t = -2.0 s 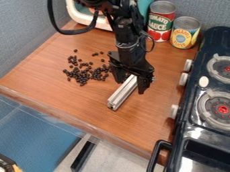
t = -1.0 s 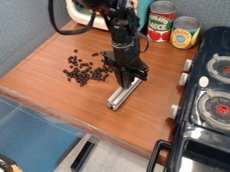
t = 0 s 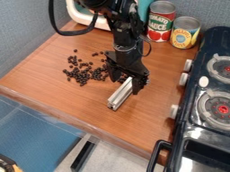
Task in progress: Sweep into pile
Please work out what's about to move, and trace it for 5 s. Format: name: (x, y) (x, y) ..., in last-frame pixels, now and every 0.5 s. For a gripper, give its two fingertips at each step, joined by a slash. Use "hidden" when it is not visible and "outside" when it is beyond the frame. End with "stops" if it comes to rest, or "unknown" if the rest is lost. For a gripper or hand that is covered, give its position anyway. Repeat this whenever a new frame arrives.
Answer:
silver aluminum bar: (127, 89) (127, 89) (127, 89) (127, 89) (127, 89) (127, 89) (127, 89) (126, 87) (123, 82) (116, 77) (106, 73)
black beans: (95, 70) (95, 70) (95, 70) (95, 70) (95, 70) (95, 70) (95, 70) (95, 70) (95, 70) (93, 69) (89, 68)
black robot gripper: (114, 82)/(135, 94) (113, 79)/(135, 90) (114, 80)/(136, 90) (114, 80)/(136, 90) (117, 79)/(139, 89) (120, 79)/(140, 89) (121, 86)/(134, 92) (120, 85)/(131, 90) (118, 80)/(128, 85) (111, 75)/(121, 80) (100, 72)/(111, 76)

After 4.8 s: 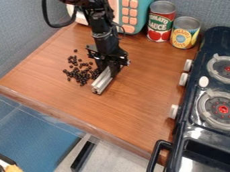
silver aluminum bar: (108, 74) (102, 72) (96, 69) (91, 68) (78, 66) (60, 66) (54, 61) (74, 58) (98, 63) (121, 67) (133, 69)
black beans: (90, 68) (87, 67) (83, 66) (80, 65) (68, 65) (52, 64) (42, 64) stops
black robot gripper: (103, 73)/(114, 78) (97, 71)/(108, 75) (91, 68)/(101, 72) (86, 67)/(97, 71) (72, 66)/(83, 69) (54, 65)/(65, 68) (48, 59)/(60, 63) (68, 57)/(80, 60) (92, 62)/(104, 65) (116, 68)/(128, 70) (127, 69)/(140, 71)

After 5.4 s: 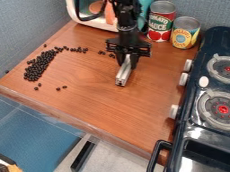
silver aluminum bar: (126, 66) (117, 63) (105, 60) (95, 58) (87, 57) (82, 56) (68, 54) (62, 53) (74, 61) (89, 70) (89, 75)
black robot gripper: (121, 66)/(133, 69) (112, 64)/(124, 66) (100, 61)/(112, 62) (89, 59)/(101, 60) (82, 58)/(93, 59) (76, 57)/(88, 58) (63, 56)/(75, 56) (57, 55)/(69, 55) (68, 62)/(80, 63) (84, 70)/(95, 72) (84, 74)/(95, 79)

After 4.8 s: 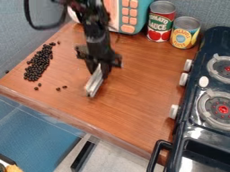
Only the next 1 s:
silver aluminum bar: (98, 76) (76, 75) (51, 71)
black robot gripper: (93, 75)/(104, 78) (71, 74)/(81, 79) (47, 69)/(56, 75)

